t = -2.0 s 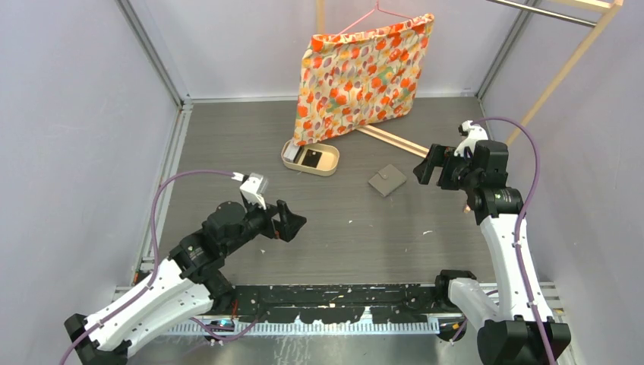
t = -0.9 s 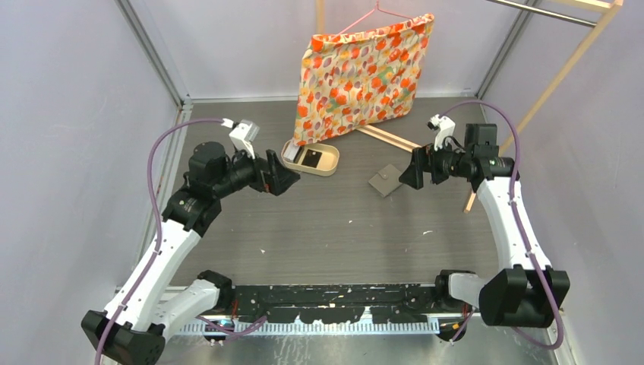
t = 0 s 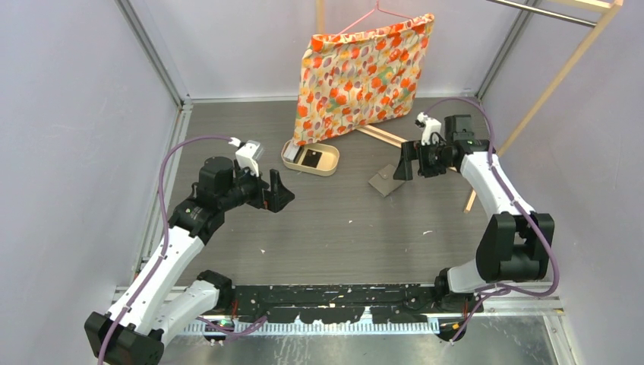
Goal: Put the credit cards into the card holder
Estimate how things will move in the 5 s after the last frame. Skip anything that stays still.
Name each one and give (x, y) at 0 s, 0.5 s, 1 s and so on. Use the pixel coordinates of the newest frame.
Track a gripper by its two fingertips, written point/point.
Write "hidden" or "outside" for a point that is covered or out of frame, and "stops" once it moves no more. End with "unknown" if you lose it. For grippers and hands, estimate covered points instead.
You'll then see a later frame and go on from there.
grey card holder wallet: (387, 180) (387, 180) (387, 180) (387, 180) (387, 180) (388, 181) (389, 188) (379, 210) stops
robot's left gripper: (270, 186)/(294, 195) (268, 186)/(292, 194) (267, 186)/(291, 194) (266, 186)/(291, 194) (266, 186)/(291, 194) (267, 186)/(291, 194) (270, 187)/(293, 196) (309, 226)/(327, 230) (329, 225)/(350, 222) (320, 231)/(341, 226) (327, 232)/(346, 226)
robot's right gripper: (394, 177)/(416, 173) (386, 173)/(408, 166) (387, 173)/(397, 170) (380, 175)/(390, 172) (381, 177)/(387, 174) (381, 177)/(386, 175) (386, 177)/(388, 176) (380, 189)/(380, 189) (369, 204)/(379, 197) (372, 209)/(380, 202) (375, 204)/(376, 204)

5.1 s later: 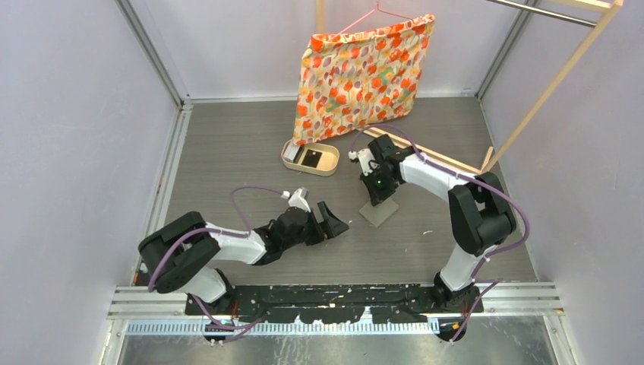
grey card holder wallet: (378, 211) (372, 206) (366, 207) (370, 217) (371, 220) (366, 221) (350, 220) (349, 222) (356, 225) (349, 227) (348, 228)
robot's left gripper: (329, 232)/(347, 226) (350, 221)/(364, 215) (348, 214)/(361, 215) (337, 211)/(351, 223) (356, 218)/(371, 233) (356, 213)/(358, 214) (337, 217)/(338, 217) (331, 224)/(332, 224) (342, 217)/(343, 217) (331, 224)/(332, 224) (323, 229)/(325, 228)
robot's right gripper: (375, 203)/(376, 203) (371, 197)/(372, 196) (371, 196)/(371, 196) (380, 207)/(380, 207) (373, 210)/(373, 210) (370, 211)/(370, 211) (370, 205)/(377, 198) (362, 220)/(365, 217) (359, 210)/(360, 208) (356, 225)/(358, 224) (359, 228)/(361, 227)

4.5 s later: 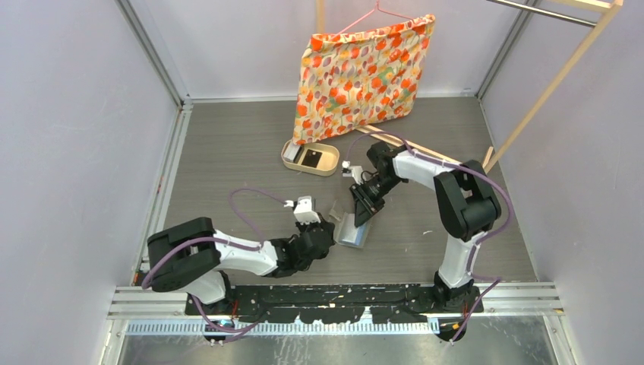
robot's left gripper: (331, 224)/(333, 224) (323, 229)/(325, 228) (301, 236)/(317, 227) (321, 225)/(336, 232) (348, 235)/(359, 243) (328, 227)/(346, 236) (332, 227)/(348, 234) (336, 230)/(343, 232) (347, 231)/(352, 229) (347, 230)/(352, 227) (349, 230)/(356, 224)

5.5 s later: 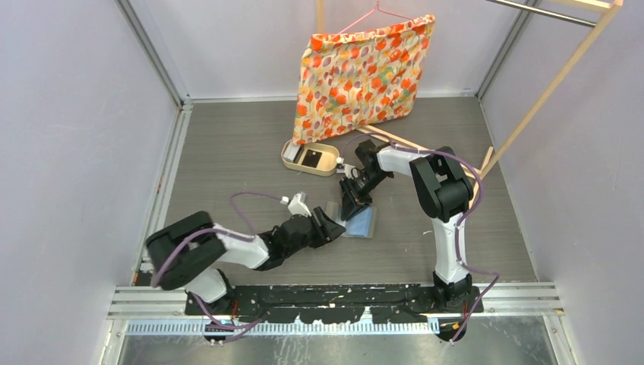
robot's left gripper: (333, 231)/(344, 227) (339, 220)/(342, 220) (331, 223)/(332, 223) (331, 221)/(332, 221) (335, 219)/(341, 220) (339, 215)/(345, 216) (335, 209)/(341, 210) (306, 195)/(315, 196) (301, 207)/(313, 209) (323, 221)/(338, 224) (340, 214)/(341, 215)
robot's right gripper: (342, 220)/(345, 220) (340, 220)/(343, 220) (342, 220)/(344, 220) (347, 215)/(350, 213) (352, 211)/(355, 209) (353, 211)/(356, 209) (351, 211)/(355, 209) (339, 213)/(343, 211) (355, 214)/(359, 208) (370, 217)/(374, 208) (374, 231)/(375, 207)

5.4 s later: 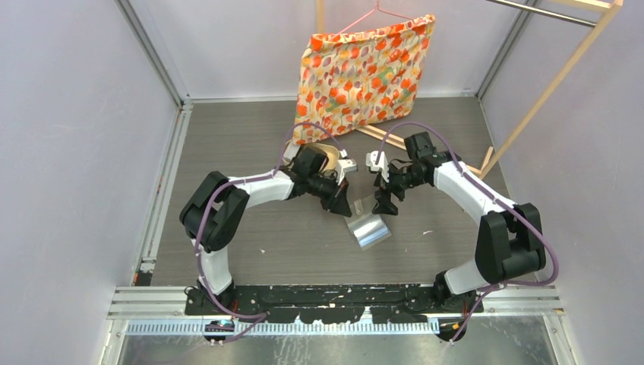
grey card holder wallet: (367, 226) (366, 227) (363, 222) (358, 213) (356, 209) (355, 205) (355, 206) (354, 207) (356, 206) (360, 205) (362, 204)
robot's left gripper: (351, 213)/(351, 214) (352, 215)/(352, 216) (322, 186)/(333, 192) (339, 222)/(350, 218) (347, 221)/(357, 213) (344, 212)/(352, 204) (345, 214)/(353, 206) (346, 207)/(354, 198) (354, 198)/(361, 191) (360, 193)/(366, 188) (370, 192)/(375, 187)
robot's right gripper: (372, 212)/(373, 186) (370, 209)/(370, 207) (374, 204)/(374, 204) (373, 198)/(374, 198) (371, 194)/(371, 194) (371, 195)/(371, 195) (370, 196)/(370, 196) (369, 197)/(369, 197) (365, 198)/(370, 200) (368, 196)/(377, 198) (384, 186)/(388, 187)

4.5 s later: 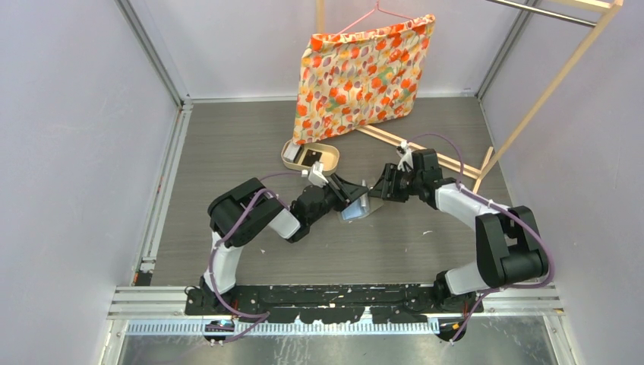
robot's left gripper: (361, 192)/(366, 187) (370, 192)/(376, 187) (370, 193)/(371, 191) (369, 192)/(370, 190) (370, 192)/(372, 190) (366, 195)/(368, 193) (367, 192)/(369, 190) (364, 193)/(367, 192) (362, 192)/(366, 191) (375, 188)/(378, 187) (374, 193)/(377, 192)
robot's right gripper: (370, 194)/(379, 196) (385, 185)/(388, 185) (376, 193)/(376, 193) (375, 200)/(375, 200) (371, 189)/(371, 189) (387, 200)/(387, 200) (380, 186)/(382, 185) (379, 191)/(381, 190) (378, 193)/(381, 191) (378, 193)/(380, 191) (379, 204)/(379, 204)

